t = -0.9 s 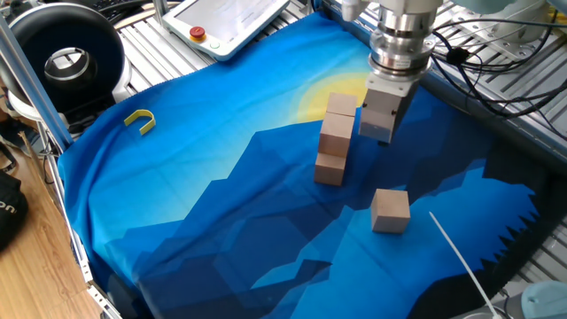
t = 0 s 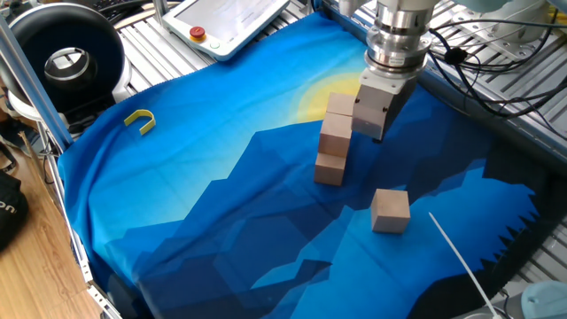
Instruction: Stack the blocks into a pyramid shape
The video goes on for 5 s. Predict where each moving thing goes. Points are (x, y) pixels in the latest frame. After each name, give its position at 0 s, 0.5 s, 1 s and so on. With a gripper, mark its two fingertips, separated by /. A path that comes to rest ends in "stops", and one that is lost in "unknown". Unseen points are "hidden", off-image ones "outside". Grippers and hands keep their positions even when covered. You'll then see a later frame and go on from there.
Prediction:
robot gripper: (374, 141)/(379, 143) (371, 142)/(377, 144) (369, 144)/(375, 146) (370, 147)/(375, 149) (370, 150)/(376, 151) (370, 151)/(375, 153) (370, 152)/(375, 154) (369, 153)/(375, 155) (368, 156)/(373, 158) (366, 158)/(372, 160) (365, 160)/(371, 162)

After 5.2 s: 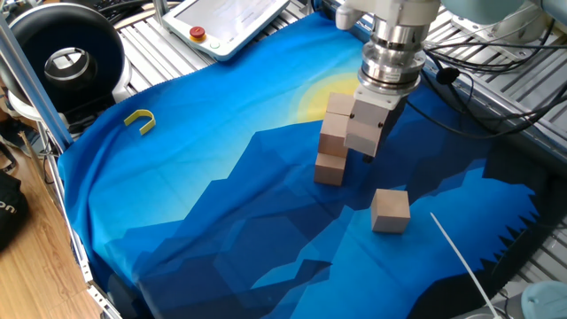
robot gripper: (365, 160)/(370, 162) (366, 160)/(371, 162) (369, 160)/(374, 162) (368, 159)/(374, 161) (368, 159)/(373, 161) (369, 159)/(374, 160) (371, 159)/(377, 160) (374, 159)/(379, 160) (378, 157)/(384, 159) (378, 155)/(384, 157) (378, 152)/(384, 154)

